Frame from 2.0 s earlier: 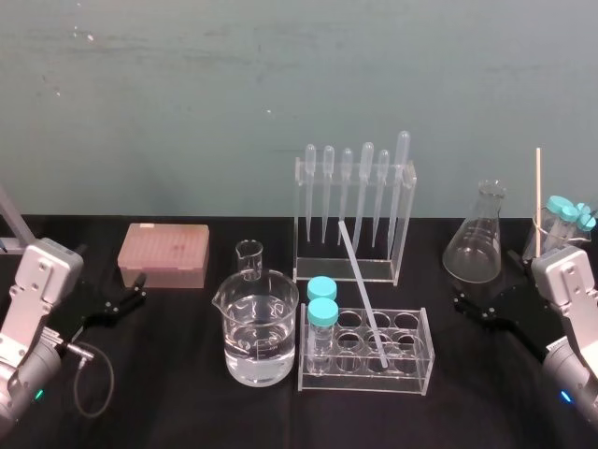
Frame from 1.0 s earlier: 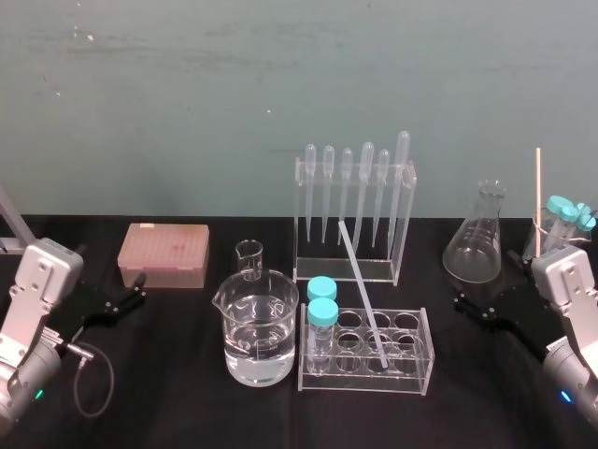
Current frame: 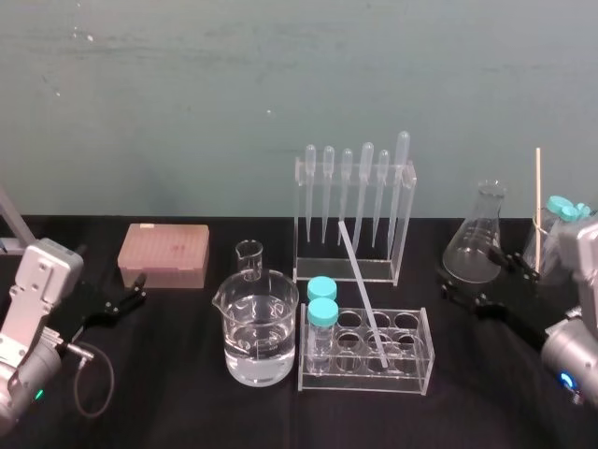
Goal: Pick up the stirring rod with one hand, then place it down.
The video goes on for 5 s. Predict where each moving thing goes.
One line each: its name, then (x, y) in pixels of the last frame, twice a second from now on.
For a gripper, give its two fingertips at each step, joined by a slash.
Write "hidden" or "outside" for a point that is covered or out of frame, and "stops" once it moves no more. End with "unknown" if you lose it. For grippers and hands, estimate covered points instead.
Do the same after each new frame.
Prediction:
translucent white stirring rod: (363, 295) (363, 295) (363, 295) (363, 295) (363, 295) (363, 295) (363, 289) (375, 273) (398, 200) (405, 177) (402, 182)
robot's right gripper: (438, 269)/(486, 250) (374, 263)/(412, 242) (334, 265)/(369, 241) (320, 263)/(355, 237) (324, 260)/(352, 239) (334, 254)/(345, 245) (341, 251)/(344, 249) (357, 231)/(360, 229) (391, 158)/(395, 155) (400, 131)/(404, 128) (396, 136)/(400, 133)

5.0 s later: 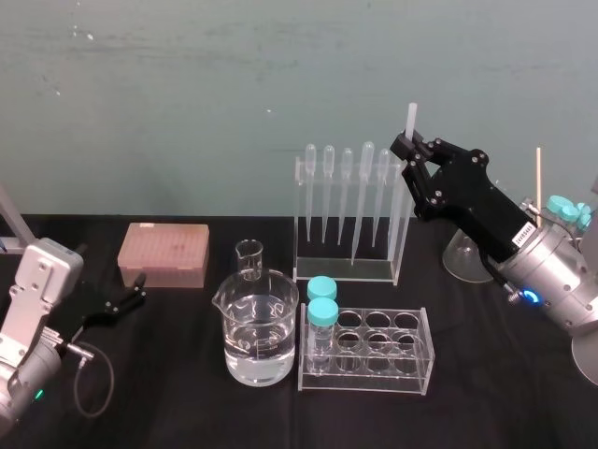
translucent white stirring rod: (402, 182) (398, 189) (396, 195) (395, 196) (394, 199) (390, 211) (383, 236) (376, 255) (372, 265) (370, 274) (370, 283)
robot's right gripper: (396, 136)/(400, 133) (392, 144)/(396, 141) (390, 149)/(394, 146) (388, 150)/(392, 147) (387, 152)/(391, 149) (381, 177)/(385, 174) (374, 203)/(378, 200) (364, 216)/(368, 213) (359, 224)/(363, 221) (357, 235)/(361, 232) (356, 244)/(360, 241)

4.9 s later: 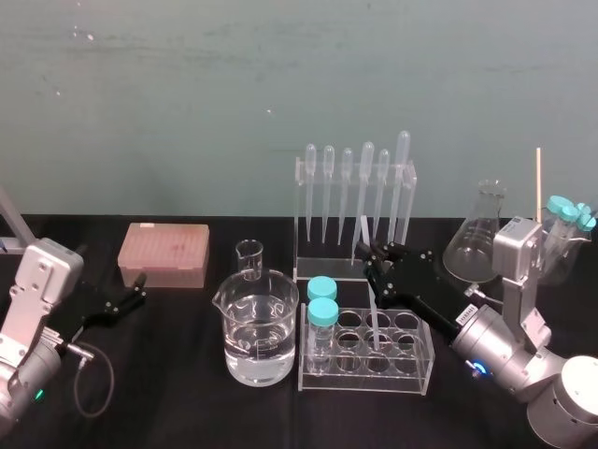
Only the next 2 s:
translucent white stirring rod: (370, 283) (368, 285) (360, 294) stops
robot's right gripper: (357, 242)/(360, 240) (354, 246)/(358, 243) (346, 248)/(361, 236) (337, 255)/(371, 228) (440, 234)/(493, 221)

